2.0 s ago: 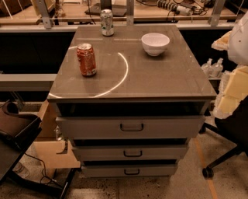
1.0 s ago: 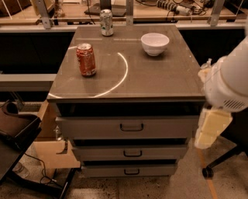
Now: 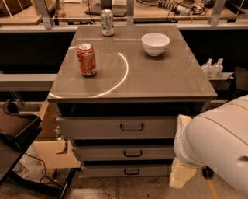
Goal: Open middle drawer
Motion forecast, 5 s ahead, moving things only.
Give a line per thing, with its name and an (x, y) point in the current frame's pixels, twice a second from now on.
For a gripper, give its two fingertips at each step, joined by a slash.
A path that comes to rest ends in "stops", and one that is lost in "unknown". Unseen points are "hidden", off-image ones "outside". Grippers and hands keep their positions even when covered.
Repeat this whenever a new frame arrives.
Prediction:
robot gripper: (180, 116)/(175, 186) (177, 116)/(173, 185) (162, 124)/(158, 189) (140, 132)/(138, 192) (126, 136)/(126, 192) (125, 139)/(125, 193) (124, 146)/(124, 196) (124, 150)/(125, 197) (127, 151)/(128, 194) (130, 151)/(131, 194) (132, 153)/(133, 189)

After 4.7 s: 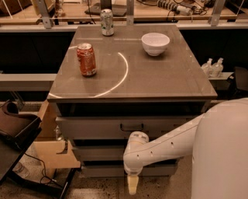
grey drawer with black handle: (131, 152) (131, 152) (131, 154) (131, 156) (131, 158) (131, 160) (131, 162) stops
robot gripper: (131, 151)/(133, 194) (132, 153)/(133, 186) (133, 157)/(133, 181) (133, 161)/(133, 176) (133, 165)/(133, 172) (133, 170)/(134, 175) (133, 172)/(134, 177) (134, 173)/(134, 178) (134, 179)/(135, 183) (133, 185)/(133, 189) (134, 180)/(135, 184)

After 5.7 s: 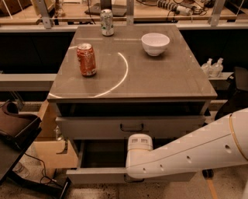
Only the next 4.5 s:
grey drawer with black handle: (131, 163) (131, 163) (131, 163) (132, 166) (132, 170) (132, 174) (133, 178) (133, 181) stops
robot gripper: (138, 166)/(138, 170) (146, 156)/(147, 161) (156, 157)/(157, 162) (163, 168)/(164, 172) (169, 176)/(170, 180) (174, 184)/(175, 188) (177, 191)/(178, 194) (180, 197)/(181, 197) (181, 197)/(181, 197) (181, 197)/(182, 197)

